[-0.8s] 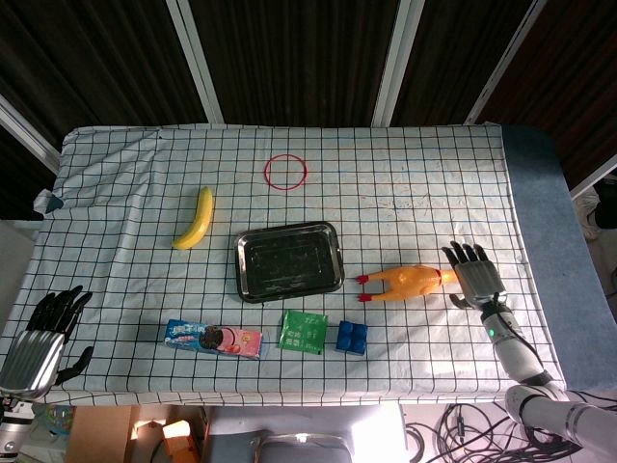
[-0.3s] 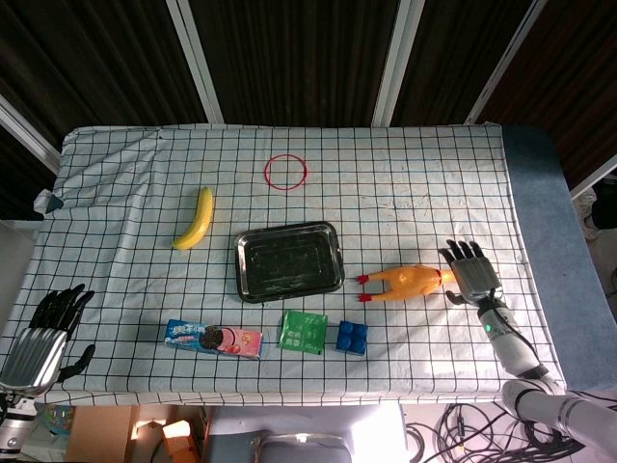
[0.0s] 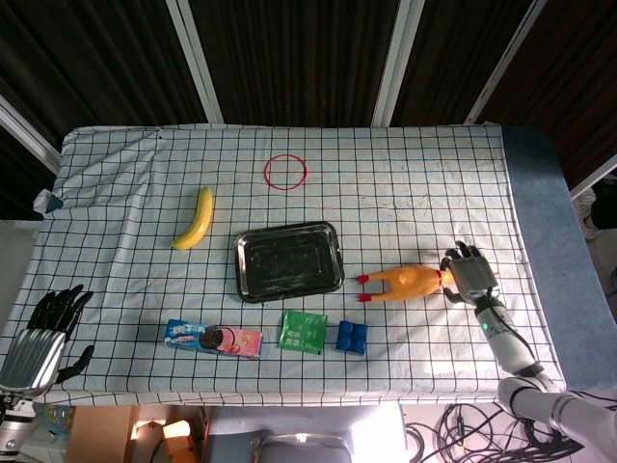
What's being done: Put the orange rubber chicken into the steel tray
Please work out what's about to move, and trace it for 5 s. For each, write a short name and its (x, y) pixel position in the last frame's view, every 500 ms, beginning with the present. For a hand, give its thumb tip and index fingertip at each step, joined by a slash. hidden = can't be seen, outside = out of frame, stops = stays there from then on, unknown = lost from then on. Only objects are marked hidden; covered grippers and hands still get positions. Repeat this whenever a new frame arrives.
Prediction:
orange rubber chicken: (423, 281) (420, 275) (400, 276) (344, 285) (283, 292) (265, 291) (261, 294) (263, 297) (271, 298) (277, 297) (268, 294)
left robot hand: (92, 346)/(92, 293) (91, 347)/(90, 293) (108, 349)/(107, 293) (154, 346)/(155, 285) (192, 328)/(190, 262) (210, 328)/(209, 262) (220, 327)/(225, 276) (227, 327)/(235, 288) (232, 338)/(239, 293) (233, 340)/(238, 293) (231, 325)/(234, 285)
right robot hand: (444, 288)/(443, 264) (439, 285)/(438, 265) (422, 286)/(421, 269) (373, 292)/(368, 272) (310, 294)/(302, 276) (289, 294)/(279, 274) (286, 294)/(276, 275) (287, 294)/(279, 274) (293, 292)/(285, 271) (297, 290)/(289, 269) (288, 292)/(283, 270)

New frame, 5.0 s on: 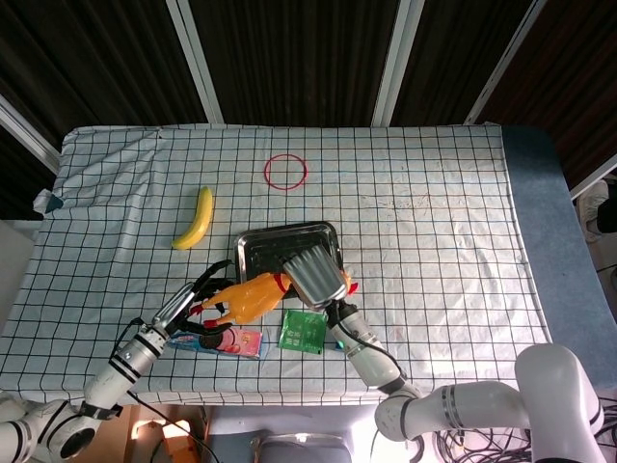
orange rubber chicken: (268, 294) (271, 289) (282, 280) (311, 258) (307, 256) (296, 268) (315, 269) (319, 266) (310, 267) stops
left robot hand: (231, 325)/(234, 285) (231, 312)/(229, 280) (225, 305)/(225, 267) (201, 301)/(196, 247) (179, 297)/(167, 239) (171, 296)/(158, 239) (169, 295)/(156, 239) (168, 291)/(156, 236) (163, 285)/(149, 232) (159, 281)/(145, 231) (130, 291)/(120, 241)
right robot hand: (288, 292)/(283, 270) (287, 293)/(286, 269) (303, 284)/(298, 260) (336, 265)/(328, 239) (333, 266)/(324, 241) (320, 275)/(305, 239) (338, 272)/(321, 222) (347, 265)/(332, 209) (339, 267)/(323, 210) (343, 278)/(331, 224) (384, 276)/(373, 216)

